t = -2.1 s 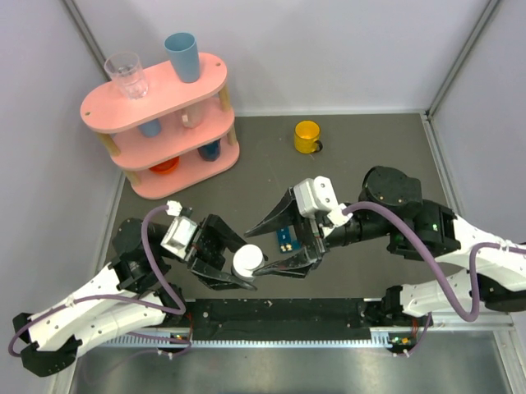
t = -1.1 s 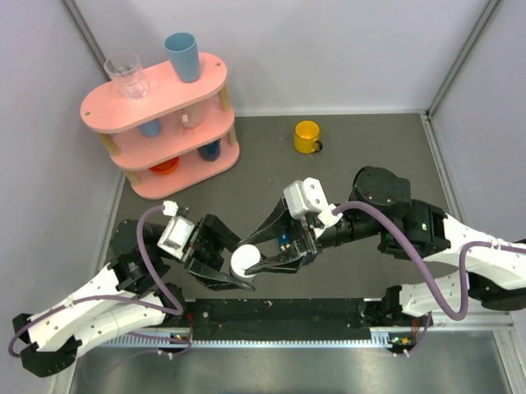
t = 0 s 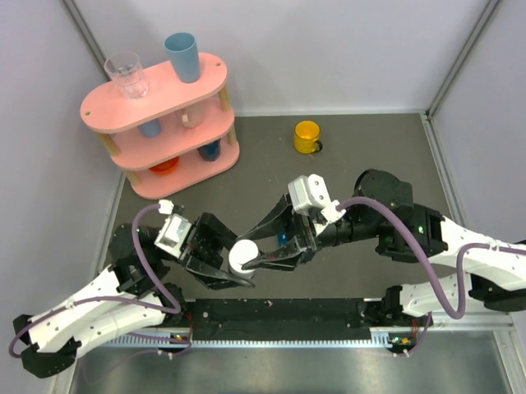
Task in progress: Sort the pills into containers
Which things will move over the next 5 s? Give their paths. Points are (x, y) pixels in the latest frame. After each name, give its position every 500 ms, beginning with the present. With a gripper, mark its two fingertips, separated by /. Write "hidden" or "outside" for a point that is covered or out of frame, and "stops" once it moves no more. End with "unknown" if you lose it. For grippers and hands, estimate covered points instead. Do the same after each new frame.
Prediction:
white pill bottle: (243, 258) (239, 238) (234, 223) (232, 211) (228, 199) (227, 195) (230, 198) (236, 212) (247, 248) (249, 259) (248, 259)
robot's left gripper: (264, 256)/(255, 282) (259, 233)/(256, 259) (254, 218)/(256, 242) (245, 208)/(253, 229) (235, 196)/(247, 213) (236, 194)/(248, 211) (241, 195)/(252, 214) (253, 211)/(258, 234) (272, 254)/(263, 280) (270, 258)/(260, 284) (269, 258)/(260, 284)
robot's right gripper: (241, 262)/(238, 242) (234, 238)/(234, 219) (223, 223)/(227, 206) (224, 209)/(231, 194) (219, 188)/(231, 179) (211, 192)/(236, 174) (226, 210)/(250, 182) (276, 236)/(282, 194) (266, 267)/(261, 231) (252, 274)/(245, 240) (246, 273)/(240, 244)

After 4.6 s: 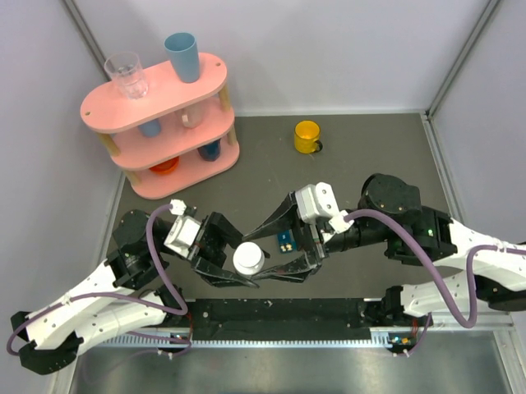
white pill bottle: (248, 259) (247, 259) (244, 250) (232, 204) (226, 180) (229, 187) (254, 222) (260, 239) (259, 241) (259, 242) (255, 235)
robot's left gripper: (270, 258)/(260, 284) (269, 258)/(259, 284) (263, 245)/(258, 272) (245, 198)/(254, 218) (233, 171)/(249, 185) (235, 178)/(249, 195) (272, 224)/(273, 249) (277, 238)/(272, 264) stops
robot's right gripper: (251, 275)/(243, 240) (245, 272)/(239, 245) (239, 251)/(238, 237) (220, 198)/(227, 185) (214, 167)/(233, 153) (230, 201)/(252, 167) (264, 237)/(270, 196) (260, 251)/(261, 216) (257, 248)/(258, 215) (250, 249)/(250, 221) (248, 245)/(248, 226)

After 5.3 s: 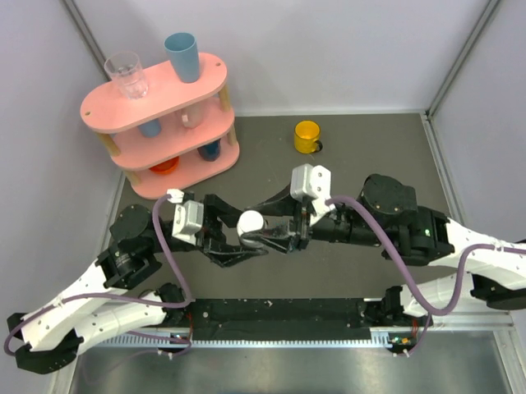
white pill bottle: (251, 228) (231, 175) (232, 170) (237, 179) (242, 188) (246, 189) (250, 189) (252, 188) stops
robot's left gripper: (267, 223)/(267, 249) (237, 170)/(253, 184) (234, 162)/(252, 176) (238, 164)/(255, 179) (250, 182)/(263, 201) (260, 197)/(268, 219) (257, 185)/(269, 203) (253, 181)/(266, 198) (253, 184)/(267, 201) (252, 186)/(265, 202) (246, 180)/(269, 209)
robot's right gripper: (242, 231)/(245, 212) (217, 168)/(231, 157) (217, 159)/(231, 150) (216, 173)/(246, 148) (256, 225)/(271, 183) (246, 218)/(266, 187) (237, 199)/(262, 178) (240, 192)/(263, 177) (240, 193)/(259, 182) (241, 195)/(256, 185) (248, 191)/(264, 182)

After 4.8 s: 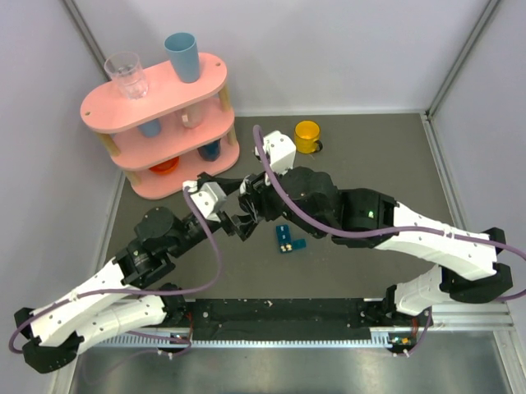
white pill bottle: (253, 192) hidden hidden hidden hidden hidden hidden (320, 199) stops
robot's left gripper: (248, 180)/(269, 207) (241, 197)/(262, 224) (236, 208)/(257, 231) (237, 213)/(257, 235) (236, 213)/(256, 235) (233, 215)/(254, 237) stops
robot's right gripper: (244, 194)/(259, 184) (287, 182)/(302, 176) (320, 203)/(333, 200) (316, 199)/(328, 198) (314, 197)/(327, 196) (308, 202)/(332, 198) (317, 192)/(345, 191) (308, 242)/(329, 244) (302, 242)/(314, 246) (297, 243)/(304, 245) (296, 242)/(302, 244)

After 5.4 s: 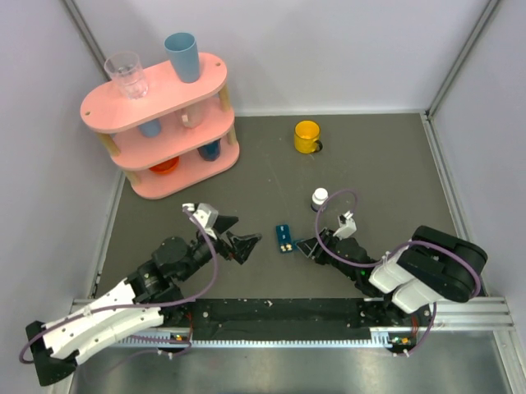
robot's left gripper: (239, 219)/(261, 235) (251, 215)/(271, 232) (255, 216)/(274, 232) (255, 215)/(274, 231) (253, 214)/(272, 231) (252, 215)/(271, 231) (251, 215)/(270, 231) (246, 216)/(266, 231) (240, 218)/(261, 232) (240, 218)/(259, 231) (247, 218)/(259, 237)
robot's right gripper: (297, 242)/(302, 244) (299, 243)/(302, 244) (298, 244)/(301, 245) (295, 245)/(299, 246) (291, 244)/(295, 245) (290, 243)/(295, 244) (291, 243)/(292, 243) (291, 245)/(292, 245) (289, 238)/(289, 238) (291, 238)/(292, 238) (299, 247)/(299, 247)

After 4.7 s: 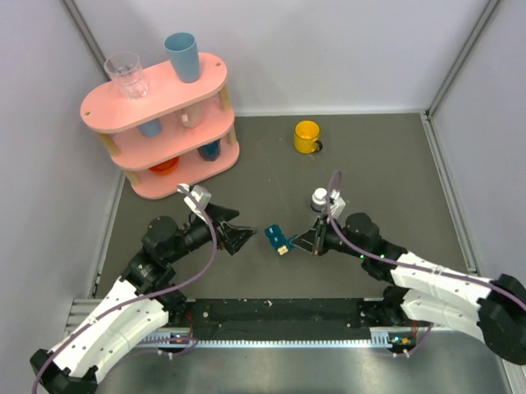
teal pill organizer: (280, 240) (289, 256) (294, 267) (295, 268) (295, 268) (295, 267) (295, 267) (294, 266) (295, 266) (294, 267) (295, 259)
robot's left gripper: (240, 213)/(257, 229) (255, 222)/(261, 242) (264, 235)/(265, 251) (278, 248)/(276, 264) (285, 253)/(284, 266) (288, 257)/(287, 265) (288, 259)/(287, 267) (289, 261)/(288, 265) (290, 263)/(289, 266) (289, 264)/(289, 266) (286, 256)/(286, 259)
robot's right gripper: (292, 240)/(293, 240) (302, 255)/(303, 254) (309, 262)/(309, 262) (307, 263)/(308, 262) (308, 262)/(308, 262) (308, 262)/(308, 262) (307, 261)/(307, 260) (306, 259)/(307, 259) (306, 261)/(307, 258) (305, 264)/(310, 250) (318, 224)/(321, 222)

